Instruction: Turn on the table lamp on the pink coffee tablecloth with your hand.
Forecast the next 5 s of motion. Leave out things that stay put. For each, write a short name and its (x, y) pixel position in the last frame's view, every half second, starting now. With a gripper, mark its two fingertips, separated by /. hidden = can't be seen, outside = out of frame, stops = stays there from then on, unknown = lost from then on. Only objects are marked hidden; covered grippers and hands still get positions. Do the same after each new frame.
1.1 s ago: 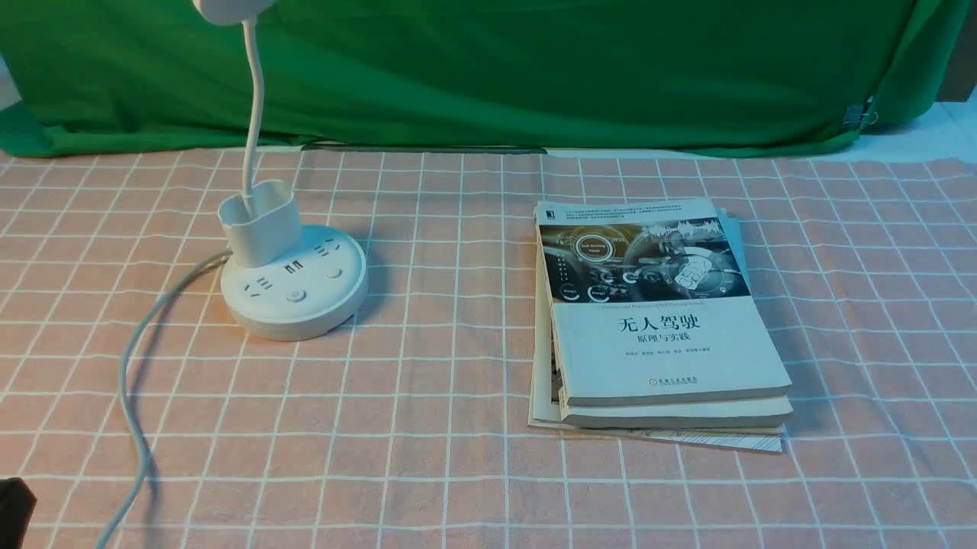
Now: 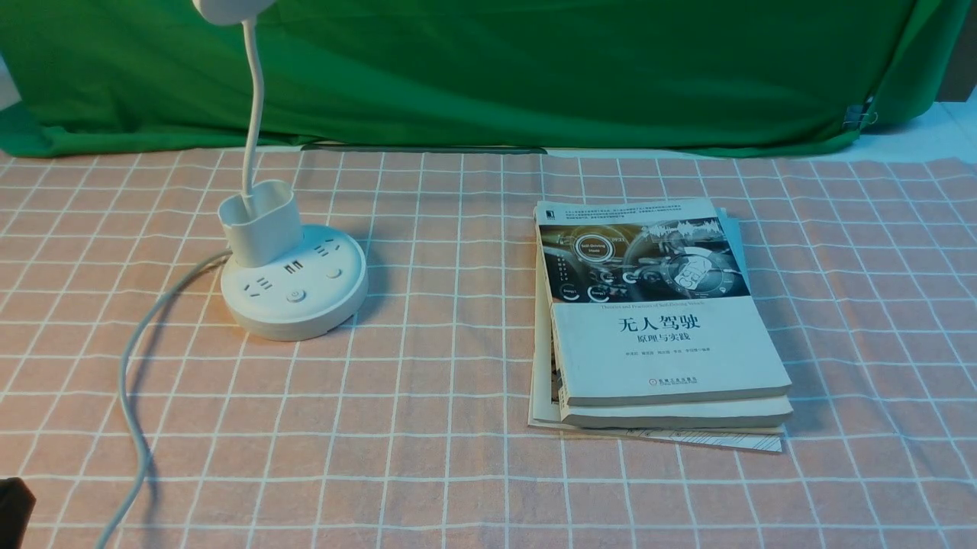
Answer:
robot's left gripper: outside outside outside (60, 295)/(63, 293) (314, 295)/(317, 295) (348, 241)/(350, 241) (336, 255)/(338, 256) (342, 254)/(344, 254) (336, 260)/(338, 260) (341, 275)/(343, 276) (328, 324)/(331, 325)

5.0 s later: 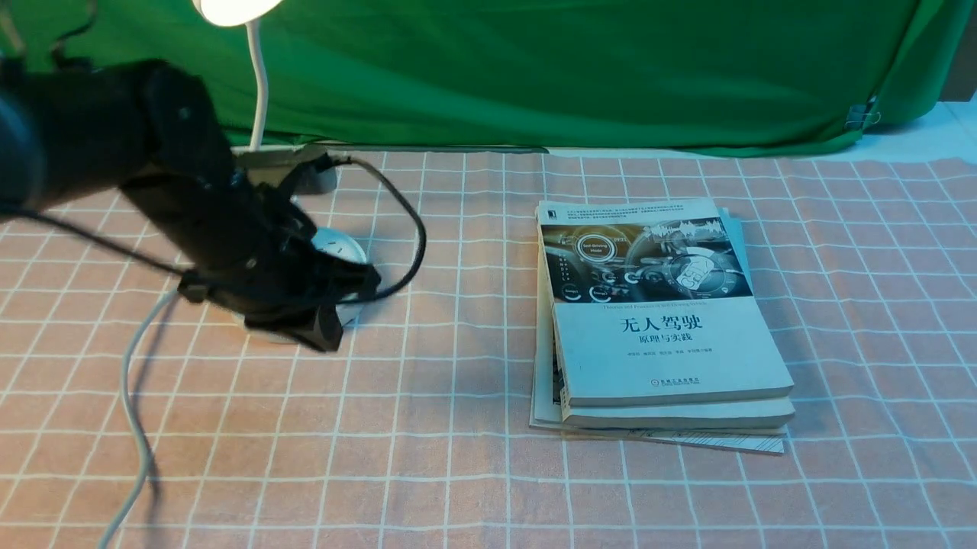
robot's left gripper: (329, 330)/(331, 330) (223, 291)/(227, 291) (146, 313)/(149, 314) outside outside outside (4, 491)/(9, 491) stops

